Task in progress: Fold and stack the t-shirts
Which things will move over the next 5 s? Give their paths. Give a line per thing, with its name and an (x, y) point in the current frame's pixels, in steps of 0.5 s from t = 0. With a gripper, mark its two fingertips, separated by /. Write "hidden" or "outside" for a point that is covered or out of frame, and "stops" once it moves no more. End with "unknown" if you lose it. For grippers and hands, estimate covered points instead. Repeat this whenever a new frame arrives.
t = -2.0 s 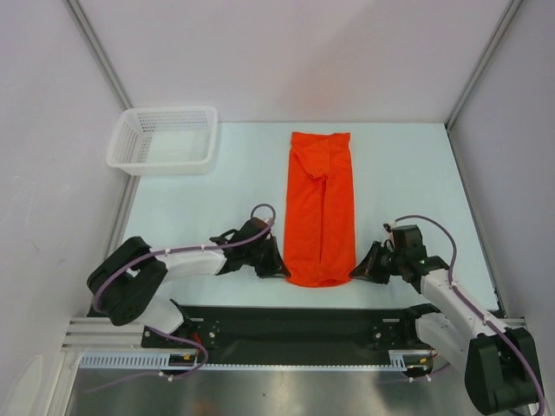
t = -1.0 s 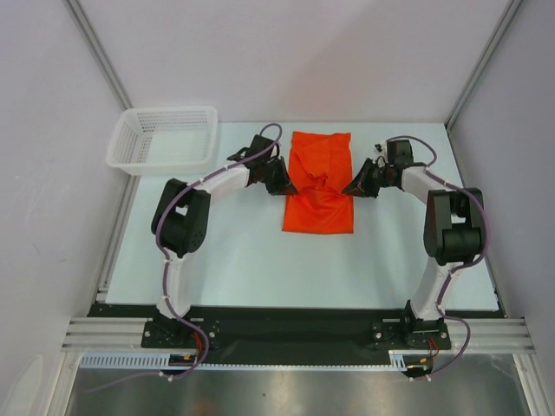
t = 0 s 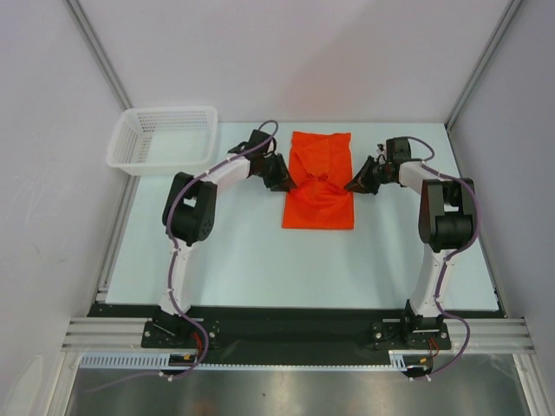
orange t-shirt: (319, 182) (319, 182) (319, 182) (319, 182) (319, 182) (319, 182) (319, 182) (319, 182) (320, 183) (321, 195) (318, 212)
robot's left gripper: (291, 190)/(295, 188) (272, 175)/(289, 169) (294, 194)/(301, 191) (288, 203)/(301, 198) (273, 225)/(288, 221) (274, 233)/(287, 226) (277, 230)/(286, 223) (282, 228)/(290, 222) (285, 228)/(287, 226) (283, 236)/(283, 236) (274, 262)/(274, 262)
robot's right gripper: (346, 189)/(346, 189) (352, 176)/(359, 182) (330, 186)/(330, 186) (355, 182)/(355, 182) (348, 214)/(360, 222) (347, 225)/(355, 233) (348, 221)/(354, 228) (347, 222)/(353, 228) (347, 225)/(350, 228) (348, 239)/(348, 239) (351, 259)/(351, 259)

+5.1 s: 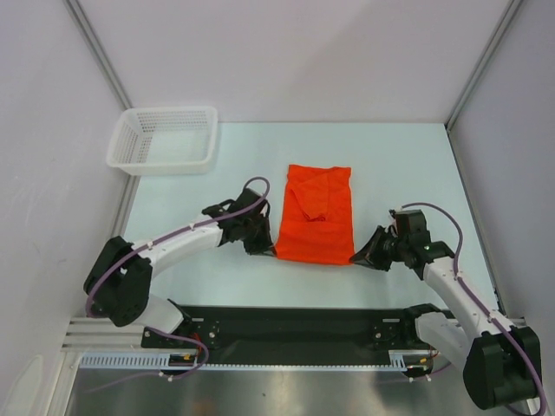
orange t-shirt: (317, 217) (319, 199) (317, 193) (321, 187) (320, 182) stops
robot's left gripper: (275, 253)/(275, 253) (287, 199)/(287, 199) (290, 171)/(290, 171) (298, 163)/(300, 162) (292, 156)/(296, 154) (278, 154)/(291, 148) (307, 148)/(310, 146) (302, 160)/(304, 159) (291, 158)/(297, 154) (316, 186)/(320, 183) (301, 201)/(305, 198)
robot's right gripper: (352, 260)/(352, 260) (353, 202)/(353, 202) (347, 176)/(347, 176) (349, 168)/(349, 168) (345, 156)/(345, 156) (352, 145)/(360, 154) (335, 157)/(335, 157) (340, 159)/(340, 159) (357, 155)/(357, 155) (325, 183)/(325, 183) (337, 198)/(337, 198)

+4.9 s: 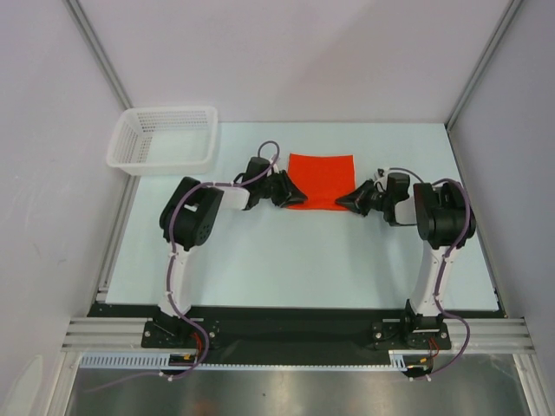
orange t-shirt: (321, 182) (321, 182) (321, 182) (321, 182) (321, 182) (321, 182) (321, 182) (319, 182) (325, 179) (362, 163) (392, 154)
robot's left gripper: (303, 201)/(307, 198) (311, 192)/(316, 189) (308, 199)/(311, 196) (300, 170)/(304, 167) (290, 177)/(294, 174) (262, 190)/(272, 186) (243, 229)/(250, 226) (238, 234)/(246, 231) (237, 244)/(245, 242) (239, 247)/(247, 245) (243, 246)/(251, 243)
robot's right gripper: (336, 201)/(336, 201) (332, 181)/(332, 181) (349, 197)/(349, 197) (334, 161)/(334, 161) (354, 174)/(354, 175) (355, 181)/(371, 193) (347, 179)/(363, 186) (338, 180)/(349, 184) (350, 180)/(350, 180) (389, 161)/(389, 161) (420, 153)/(420, 153)

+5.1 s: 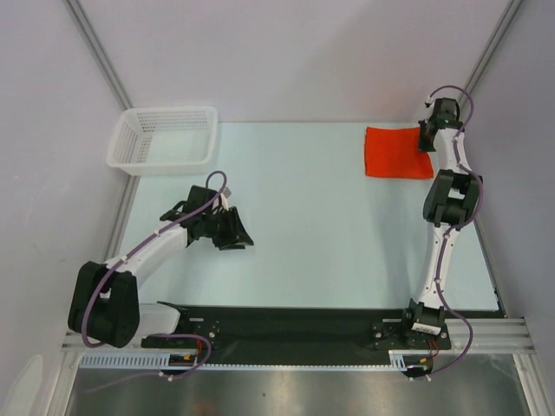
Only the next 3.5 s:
orange t-shirt: (398, 153) (411, 148) stops
robot's left gripper: (245, 246)/(252, 243) (249, 250)/(256, 246) (252, 245)/(258, 242) (251, 245)/(258, 242) (253, 229)/(261, 225) (243, 231)/(257, 224) (239, 258)/(251, 251) (240, 259)/(247, 254)
robot's right gripper: (423, 151)/(423, 151) (437, 145)/(437, 145) (439, 145)/(439, 145) (435, 141)/(445, 141) (440, 122)/(466, 124) (375, 164)/(403, 170) (338, 246)/(354, 252) (343, 253)/(354, 262)

